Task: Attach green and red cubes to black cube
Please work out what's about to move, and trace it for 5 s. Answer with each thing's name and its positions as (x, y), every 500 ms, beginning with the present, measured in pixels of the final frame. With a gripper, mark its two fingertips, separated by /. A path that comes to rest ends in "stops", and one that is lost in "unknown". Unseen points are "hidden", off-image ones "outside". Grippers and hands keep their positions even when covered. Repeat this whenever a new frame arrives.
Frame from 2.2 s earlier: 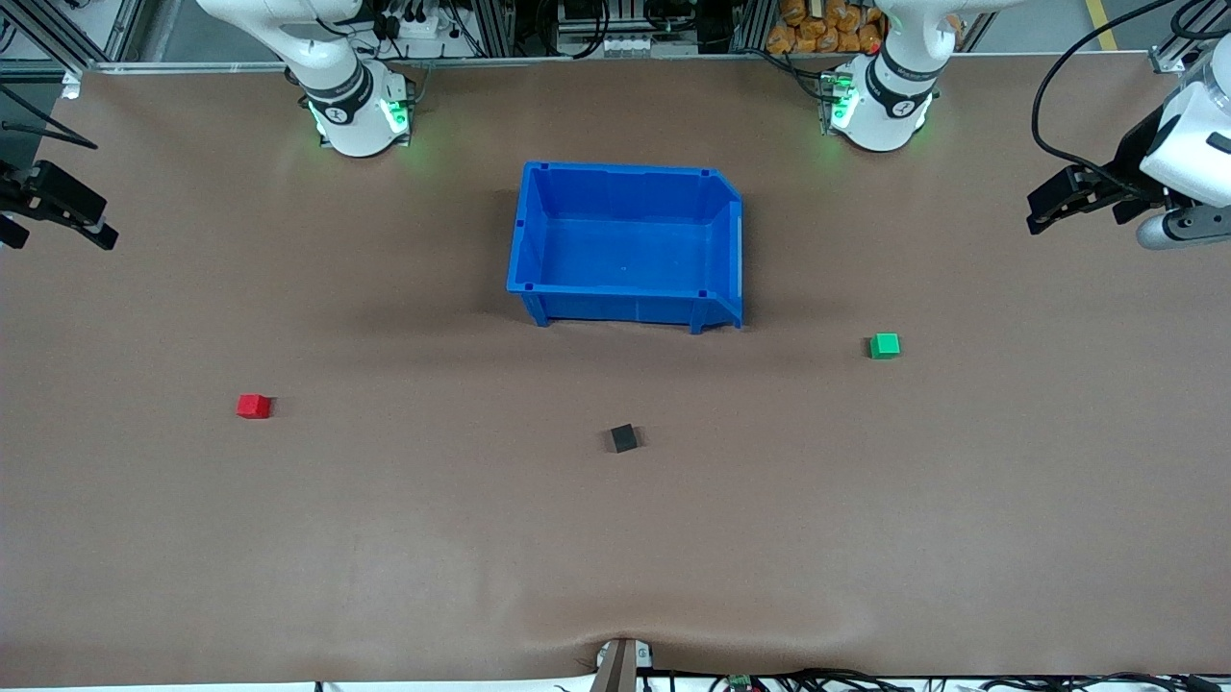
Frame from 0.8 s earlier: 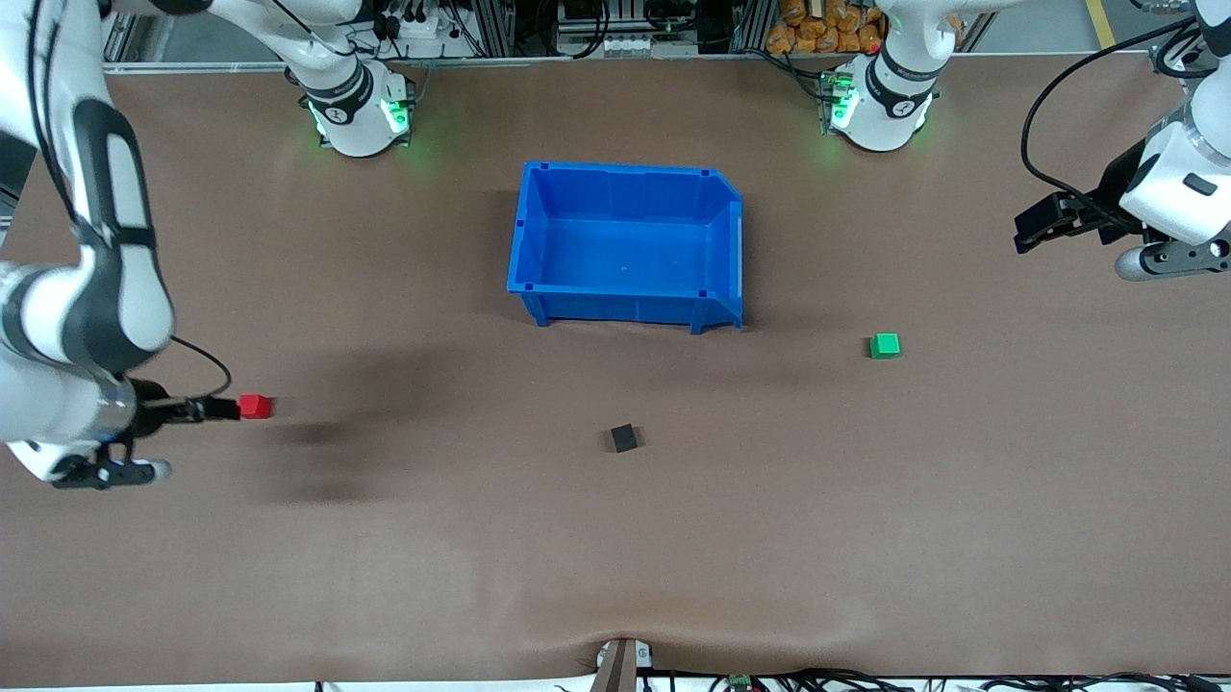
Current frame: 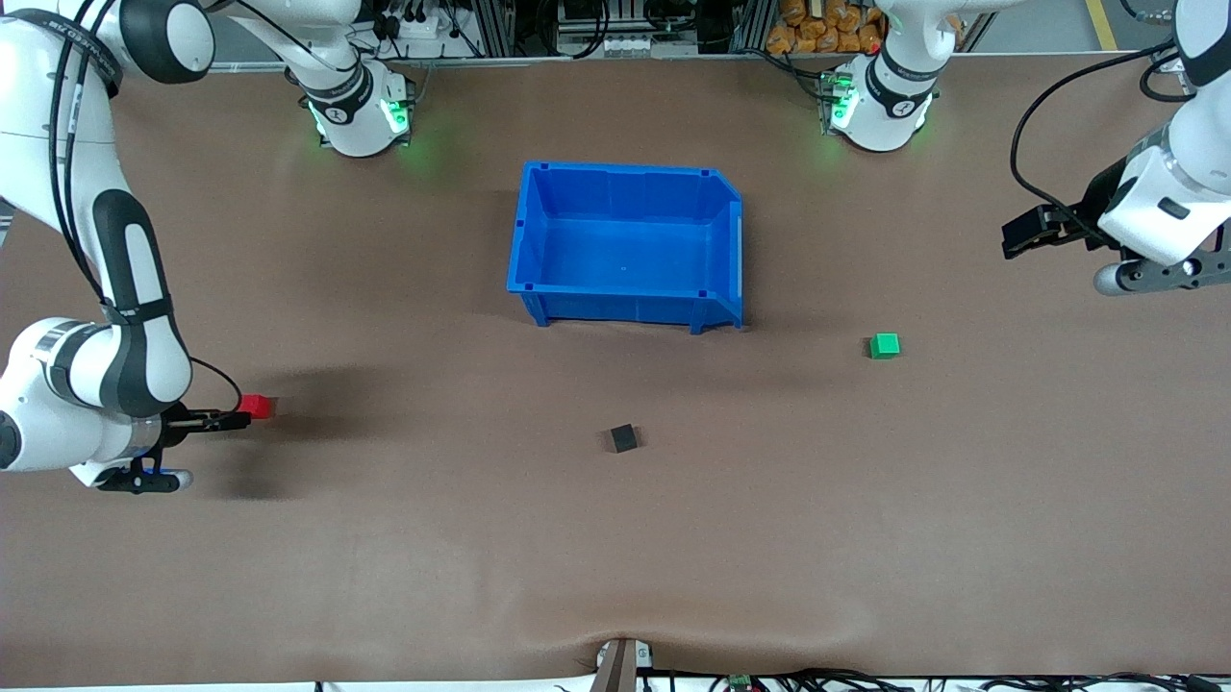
red cube: (254, 406) (254, 406) (257, 402) (275, 400) (358, 411) (462, 425) (552, 438) (577, 437) (602, 435) (615, 434) (615, 434)
robot's left gripper: (1012, 257)/(1088, 247) (985, 299)/(1055, 290) (944, 335)/(1008, 329) (909, 365)/(968, 359) (894, 386)/(949, 380) (883, 397)/(936, 391) (879, 396)/(931, 390) (872, 379)/(917, 373) (874, 368)/(911, 364) stops
robot's right gripper: (199, 432)/(246, 431) (228, 426)/(272, 424) (247, 425)/(267, 424) (248, 413)/(268, 417) (353, 413)/(368, 428) (463, 432)/(473, 452) (566, 434)/(571, 455) (596, 437)/(598, 459) (617, 435)/(619, 456) (615, 428)/(618, 467) (529, 453)/(536, 509)

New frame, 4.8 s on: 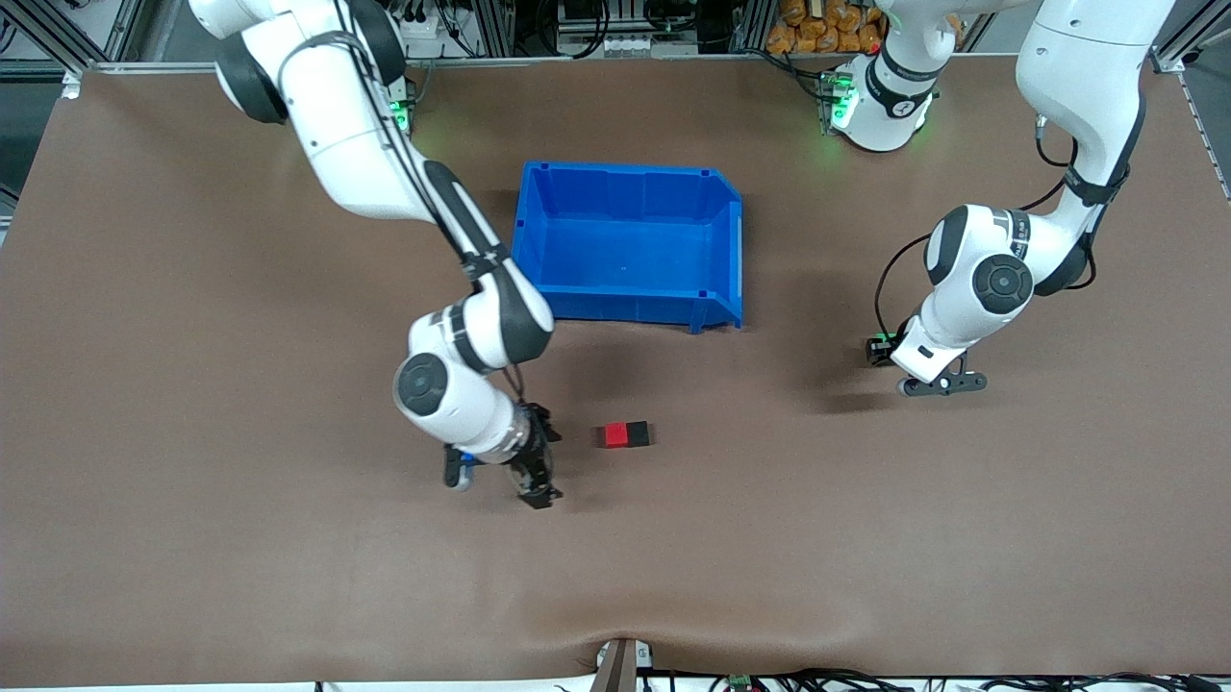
green cube: (885, 346) (885, 346) (885, 346) (885, 357) (886, 378) (858, 394) (803, 405) (748, 415) (707, 426) (687, 431) (678, 431)
robot's left gripper: (878, 363)/(906, 359) (879, 361)/(903, 359) (880, 361)/(900, 359) (881, 366)/(901, 364) (893, 395)/(913, 388) (863, 416)/(877, 402) (814, 431)/(822, 412) (763, 439)/(768, 419) (717, 438)/(719, 418) (701, 442)/(701, 422) (694, 440)/(691, 419)
robot's right gripper: (562, 447)/(566, 502) (430, 445)/(445, 503) (265, 417)/(295, 471) (107, 322)/(172, 346) (76, 309)/(146, 319) (44, 275)/(127, 283) (15, 263)/(107, 271) outside/(87, 281) outside/(47, 265) outside/(74, 260) (6, 258)/(94, 262)

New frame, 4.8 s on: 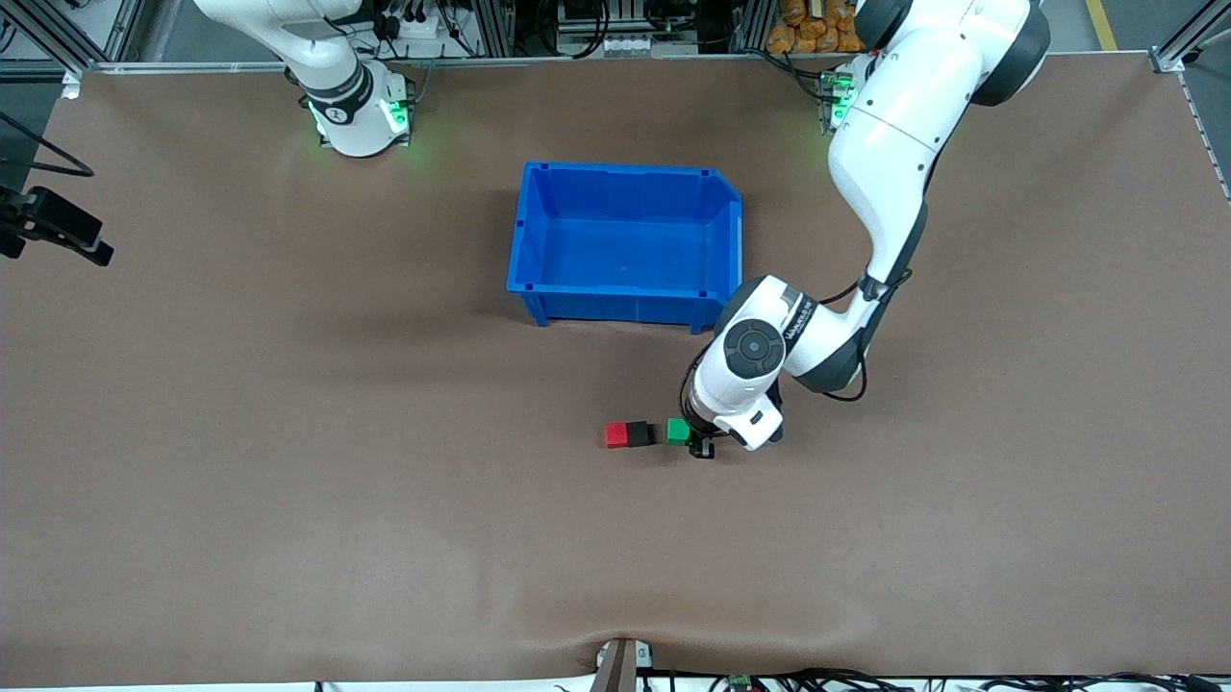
black cube: (637, 434) (637, 434) (637, 434) (635, 434) (627, 428) (619, 422) stops
green cube: (679, 431) (677, 432) (658, 434) (656, 433) (649, 426) (642, 420) stops
robot's left gripper: (694, 440)/(693, 419) (692, 439)/(688, 419) (673, 440)/(668, 420) (671, 439)/(667, 419) (652, 426)/(650, 406) (657, 435)/(653, 396) (701, 445)/(708, 401) (782, 432)/(810, 391) (1014, 394)/(1055, 357) (1090, 346)/(1147, 323) (1079, 267)/(1140, 246)
robot's right gripper: (15, 259)/(101, 263) outside/(78, 259) outside/(67, 255) stops

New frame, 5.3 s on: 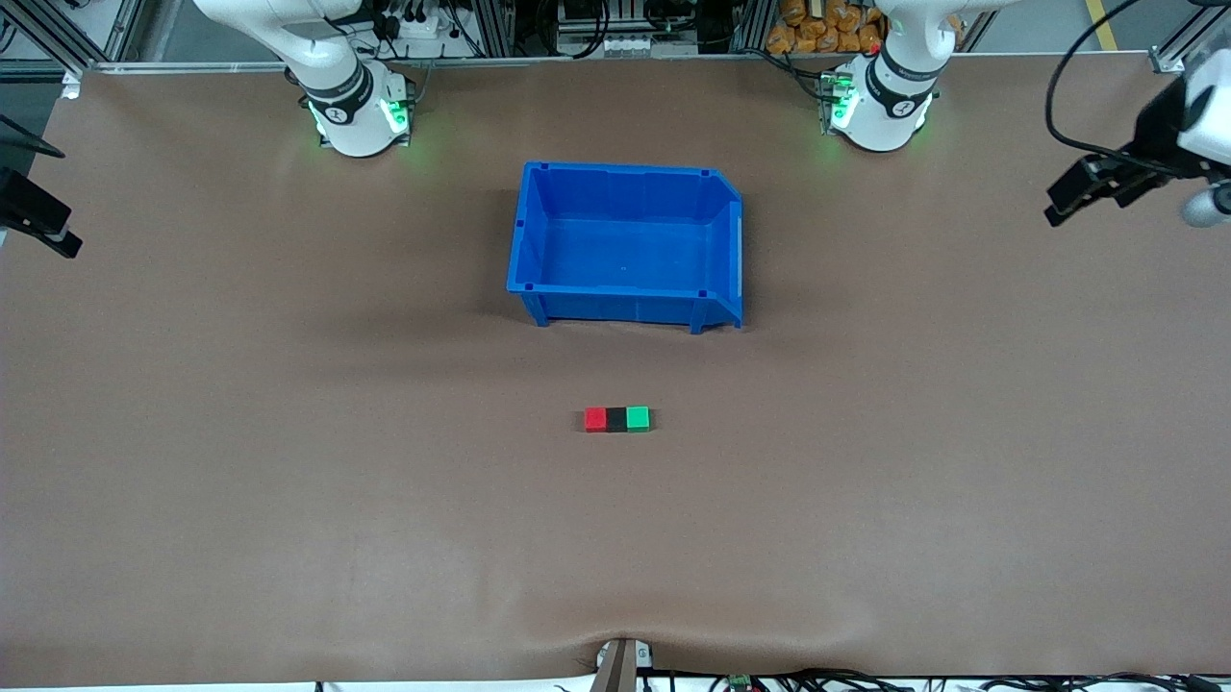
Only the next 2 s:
robot's left gripper: (1055, 223)/(1119, 204) (1031, 215)/(1097, 200) (1041, 211)/(1109, 201) (1061, 208)/(1130, 199) (1057, 212)/(1127, 202)

